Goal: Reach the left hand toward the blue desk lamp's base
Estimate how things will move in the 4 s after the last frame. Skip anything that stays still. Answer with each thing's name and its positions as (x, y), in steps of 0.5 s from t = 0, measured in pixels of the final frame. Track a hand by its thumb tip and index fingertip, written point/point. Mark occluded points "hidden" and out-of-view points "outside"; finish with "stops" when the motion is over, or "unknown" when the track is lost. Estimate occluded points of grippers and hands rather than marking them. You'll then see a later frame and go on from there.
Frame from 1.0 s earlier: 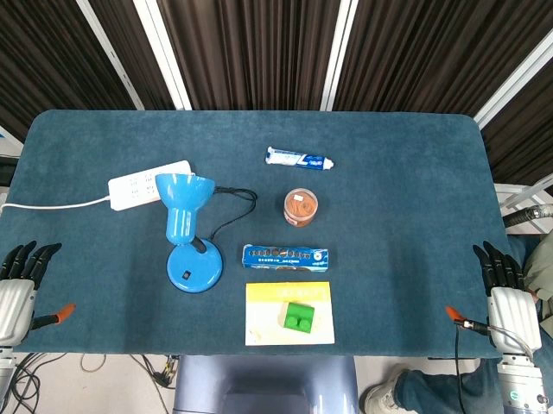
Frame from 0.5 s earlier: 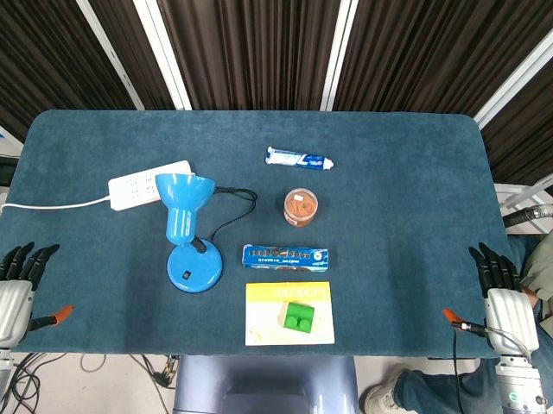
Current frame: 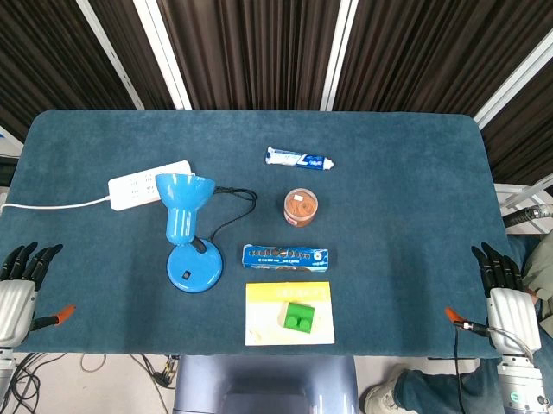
left robot hand: (74, 305)/(62, 246) (100, 297)/(109, 257) (144, 309)/(162, 276) (162, 304)/(181, 274) (168, 304)/(189, 273) (167, 305)/(189, 274) (166, 303)/(187, 272) (152, 298)/(167, 260) (114, 300)/(114, 242)

